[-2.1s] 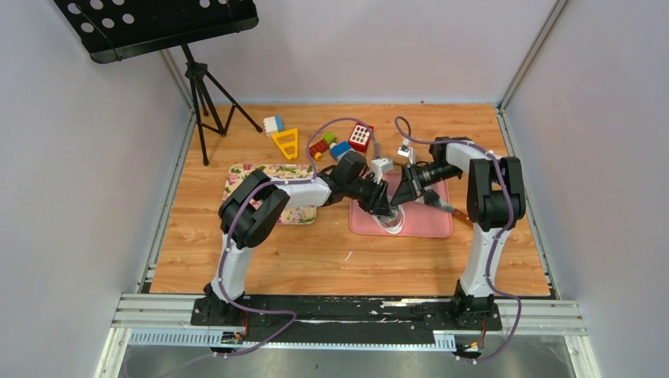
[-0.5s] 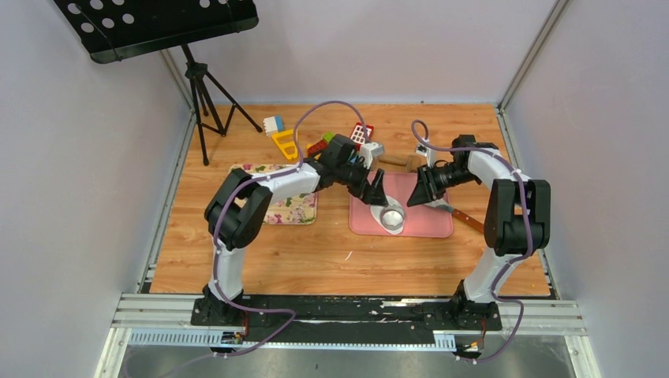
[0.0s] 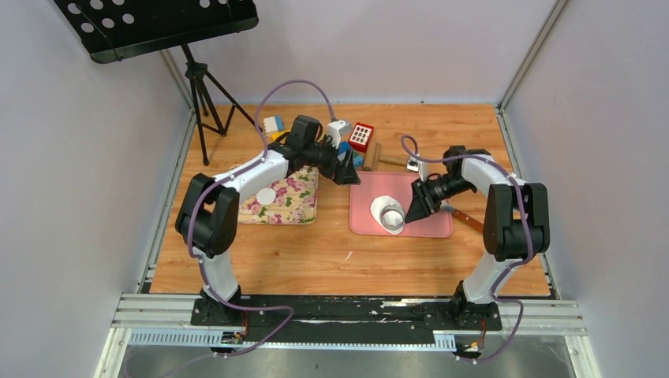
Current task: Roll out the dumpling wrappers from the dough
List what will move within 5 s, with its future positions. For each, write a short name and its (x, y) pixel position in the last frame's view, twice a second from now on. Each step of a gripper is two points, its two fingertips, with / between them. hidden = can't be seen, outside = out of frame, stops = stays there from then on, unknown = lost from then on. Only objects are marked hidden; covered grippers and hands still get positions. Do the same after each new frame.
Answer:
pink tray: (400, 205) (400, 205) (400, 205) (400, 205) (400, 205) (400, 205) (408, 208) (409, 212) (404, 209) (397, 194) (395, 190)
white dough sheet: (388, 214) (388, 214) (388, 214) (388, 214) (388, 214) (388, 214) (398, 218) (399, 224) (391, 220) (385, 204) (382, 200)
metal ring cutter: (392, 218) (392, 218) (392, 218) (392, 218) (392, 218) (392, 218) (403, 221) (404, 226) (397, 222) (389, 207) (386, 203)
metal scraper with wooden handle: (450, 208) (450, 208) (450, 208) (450, 208) (450, 208) (450, 208) (454, 201) (454, 204) (449, 206) (442, 196) (440, 193)
robot's left gripper: (345, 171)/(360, 182) (339, 178)/(354, 189) (338, 180)/(353, 191) (334, 181)/(351, 191) (333, 180)/(354, 191) (334, 184)/(356, 194) (336, 187)/(358, 197) (337, 181)/(359, 193) (334, 168)/(356, 181) (334, 150)/(354, 165) (331, 149)/(351, 164)
robot's right gripper: (405, 221)/(407, 219) (399, 225)/(401, 223) (396, 223)/(397, 222) (397, 220)/(399, 218) (440, 207)/(445, 204) (448, 191)/(453, 190) (444, 178)/(445, 178) (445, 181)/(446, 181) (443, 185)/(444, 185) (439, 174)/(440, 174) (436, 169)/(444, 167)

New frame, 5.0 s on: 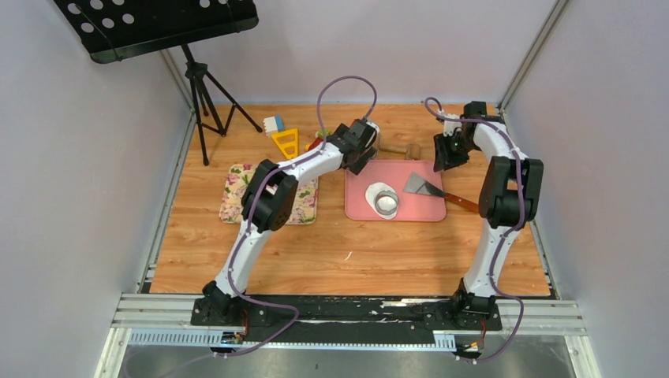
metal scraper with wooden handle: (440, 193) (440, 193) (440, 193) (440, 193) (442, 191) (439, 204) (435, 205) (433, 206) (430, 207) (424, 204) (422, 206)
robot's left gripper: (331, 149)/(351, 164) (339, 128)/(362, 144) (317, 170)/(334, 193) stops
robot's right gripper: (436, 170)/(443, 168) (462, 205)/(477, 188) (465, 205)/(472, 187) (466, 213)/(470, 201) (467, 208)/(469, 203) (464, 219)/(467, 213) (460, 219)/(464, 214) (454, 226)/(457, 221) (448, 227)/(452, 222) (443, 227)/(446, 223) (441, 227)/(444, 223)

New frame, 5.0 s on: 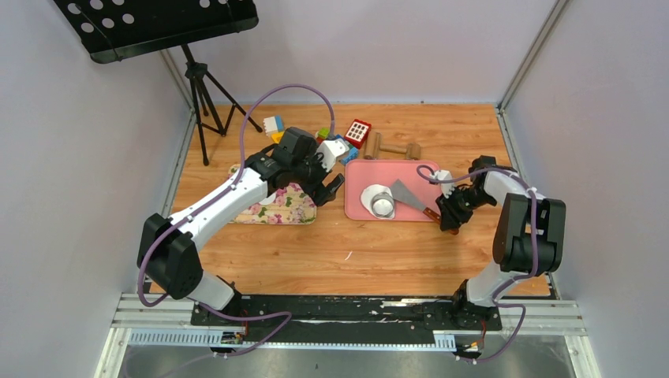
metal ring cutter: (383, 205) (382, 205) (380, 207) (377, 210) (376, 211) (376, 212) (376, 212) (377, 211) (378, 211) (377, 213) (382, 230)
metal scraper with wooden handle: (422, 206) (421, 205) (420, 206) (418, 205) (414, 207) (416, 205) (412, 200) (408, 197) (404, 194) (403, 200) (405, 209)
robot's right gripper: (441, 227)/(444, 223) (441, 225)/(443, 222) (441, 224)/(443, 220) (445, 221)/(447, 215) (443, 221)/(444, 215) (446, 218)/(448, 211) (443, 211)/(445, 204) (435, 208)/(436, 200) (432, 204)/(434, 196) (433, 207)/(435, 199) (433, 220)/(434, 213)

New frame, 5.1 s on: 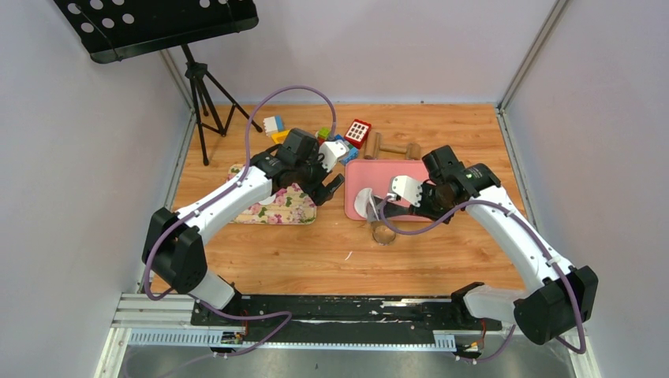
metal ring cutter: (384, 233) (397, 240) stops
metal scraper with wooden handle: (406, 211) (408, 200) (396, 204) (386, 203) (375, 199) (396, 193) (439, 193) (424, 212) (415, 211) (419, 198) (416, 192)
robot's left gripper: (314, 175)/(331, 197) (314, 175)/(331, 197) (314, 175)/(331, 197) (332, 169)/(346, 191) (345, 167)/(359, 188) (342, 165)/(356, 184) (343, 167)/(356, 185) (341, 170)/(356, 188) (343, 176)/(358, 193) (354, 168)/(370, 187) (335, 164)/(353, 181)
robot's right gripper: (434, 218)/(435, 210) (433, 208)/(435, 201) (417, 212)/(418, 205) (405, 209)/(407, 202) (393, 200)/(394, 192) (411, 195)/(412, 186) (454, 207)/(458, 200) (437, 224)/(441, 217) (432, 227)/(435, 221) (441, 209)/(445, 202) (430, 200)/(434, 194)

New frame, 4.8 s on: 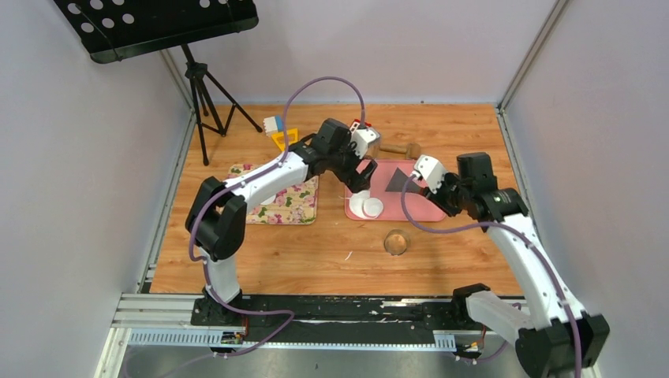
white dough sheet: (366, 205) (366, 205) (366, 205) (365, 205) (363, 205) (359, 210) (357, 212) (358, 214) (362, 218) stops
metal scraper with wooden handle: (421, 191) (409, 192) (406, 194) (401, 199) (397, 202) (392, 208) (390, 208) (391, 208) (397, 215) (400, 219) (400, 219)
robot's left gripper: (352, 167)/(368, 185) (321, 162)/(339, 179) (317, 169)/(335, 186) stops
robot's right gripper: (437, 202)/(441, 195) (423, 200)/(427, 194) (416, 200)/(420, 193) (410, 203)/(413, 196) (407, 205)/(409, 198) (404, 211)/(406, 205) (406, 204)/(407, 200) (410, 201)/(411, 197) (414, 195)/(414, 193) (420, 193)/(420, 192) (434, 206)/(442, 176)

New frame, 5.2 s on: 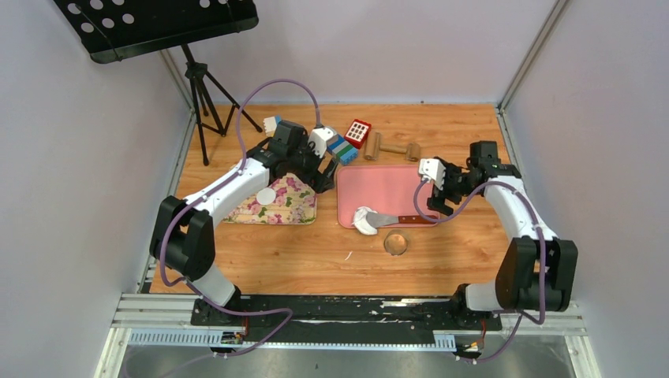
robot's right gripper: (429, 207)/(433, 181) (421, 215)/(419, 194) (419, 219)/(415, 198) (418, 218)/(414, 198) (414, 221)/(411, 200) (412, 225)/(409, 206) (410, 220)/(408, 201) (410, 224)/(407, 206) (407, 219)/(406, 213) stops

